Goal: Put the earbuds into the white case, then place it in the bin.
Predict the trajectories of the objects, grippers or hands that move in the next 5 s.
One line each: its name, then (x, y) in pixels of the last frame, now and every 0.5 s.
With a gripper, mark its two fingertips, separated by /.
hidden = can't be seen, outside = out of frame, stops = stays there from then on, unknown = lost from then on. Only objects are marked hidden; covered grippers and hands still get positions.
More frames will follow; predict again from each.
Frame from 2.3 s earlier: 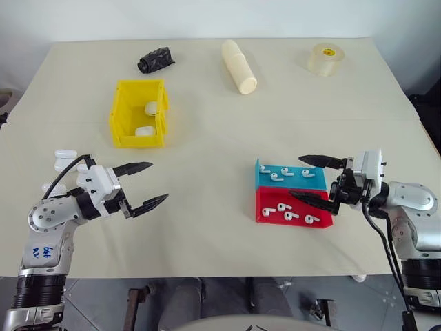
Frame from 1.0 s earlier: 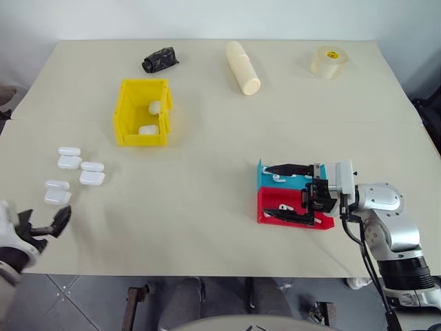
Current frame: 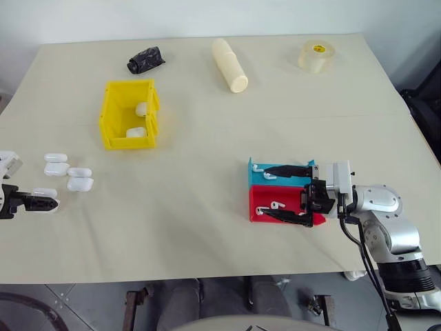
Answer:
white earbud case: (44, 201) (57, 193) (73, 183) (96, 166) (162, 181) (227, 195) (242, 197) stops
white earbud: (304, 217) (306, 217) (308, 217) (311, 219) (312, 219) (313, 219) (315, 221) (317, 221) (317, 220) (314, 219) (304, 214)
left gripper: (54, 200)/(59, 203) (65, 193)/(73, 200) (77, 185)/(90, 195) (95, 165)/(114, 182) (161, 174)/(175, 198) (226, 184)/(236, 215) (240, 184)/(251, 217) (241, 186)/(252, 218) stops
right gripper: (263, 170)/(260, 210) (268, 172)/(264, 211) (274, 173)/(268, 211) (282, 177)/(275, 212) (320, 192)/(308, 226) (358, 207)/(341, 240) (336, 203)/(325, 237) (320, 208)/(314, 235) (317, 212)/(314, 229) (312, 213)/(310, 226) (301, 208)/(300, 219)

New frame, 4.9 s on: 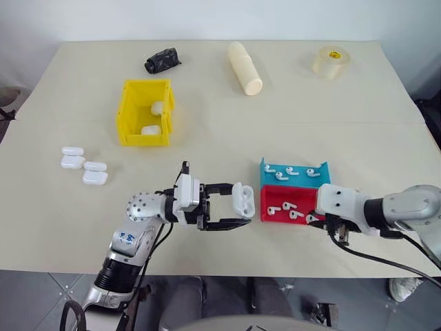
white earbud case: (243, 200) (234, 197) (234, 194) (235, 191) (235, 192) (233, 194) (221, 197) (224, 197) (233, 195) stops
white earbud: (311, 219) (275, 194) (246, 168) (242, 174) (241, 180) (239, 186) (225, 189) (228, 189) (236, 187) stops
left gripper: (241, 188)/(252, 221) (233, 185)/(243, 218) (232, 184)/(243, 216) (234, 182)/(245, 213) (233, 183)/(244, 214) (232, 184)/(242, 217) (219, 187)/(232, 218) (223, 186)/(237, 216) (231, 184)/(245, 213) stops
right gripper: (309, 213)/(308, 223) (273, 188)/(270, 199) (244, 161)/(238, 172) (240, 166)/(234, 177) (239, 167)/(232, 184) (240, 163)/(227, 195) (313, 175)/(294, 211) (325, 168)/(310, 200) (316, 154)/(310, 183) (310, 158)/(309, 181) (309, 163)/(310, 177)

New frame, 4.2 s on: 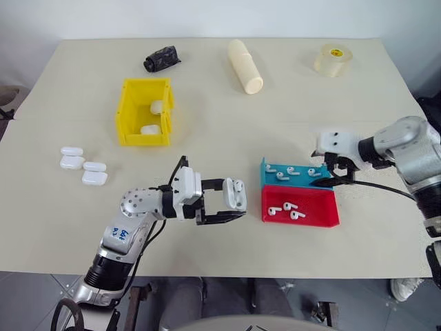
white earbud case: (235, 195) (235, 195) (236, 195) (235, 194) (234, 187) (236, 184) (235, 185) (236, 186) (235, 186) (229, 187) (226, 198)
white earbud: (238, 186) (239, 186) (239, 187) (239, 185) (238, 179) (240, 176) (240, 177) (240, 178) (239, 179) (233, 180) hidden
white earbud: (314, 172) (313, 172) (312, 172) (305, 165) (281, 164) (251, 180) (242, 187) (242, 188) (240, 191) (234, 192) (229, 203)
left gripper: (233, 183)/(247, 212) (233, 184)/(247, 213) (233, 184)/(247, 214) (233, 183)/(247, 212) (232, 177)/(246, 205) (234, 174)/(248, 203) (234, 175)/(247, 204) (234, 177)/(247, 205) (234, 176)/(246, 205) (226, 176)/(234, 203) (223, 189)/(227, 215)
right gripper: (311, 156)/(309, 183) (310, 160)/(310, 180) (309, 164)/(310, 176) (303, 161)/(303, 169) (280, 159)/(276, 169) (251, 175)/(246, 186) (242, 183)/(237, 193) (243, 183)/(237, 194) (242, 184)/(237, 200) (248, 183)/(247, 189) (220, 186)/(220, 189)

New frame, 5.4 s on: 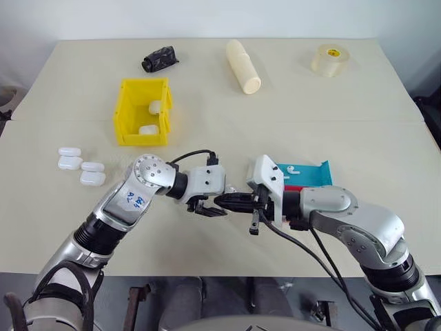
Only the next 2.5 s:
white earbud case: (227, 198) (227, 200) (219, 172) (188, 136) (161, 122) (142, 115)
left gripper: (224, 188)/(227, 214) (223, 189)/(225, 214) (214, 163)/(223, 187) (180, 129)/(200, 145) (149, 112)/(176, 119) (132, 101)/(161, 109)
right gripper: (214, 199)/(214, 201) (226, 199)/(226, 201) (262, 186)/(257, 198) (288, 170)/(274, 194) (294, 165)/(276, 192) (298, 161)/(276, 191)

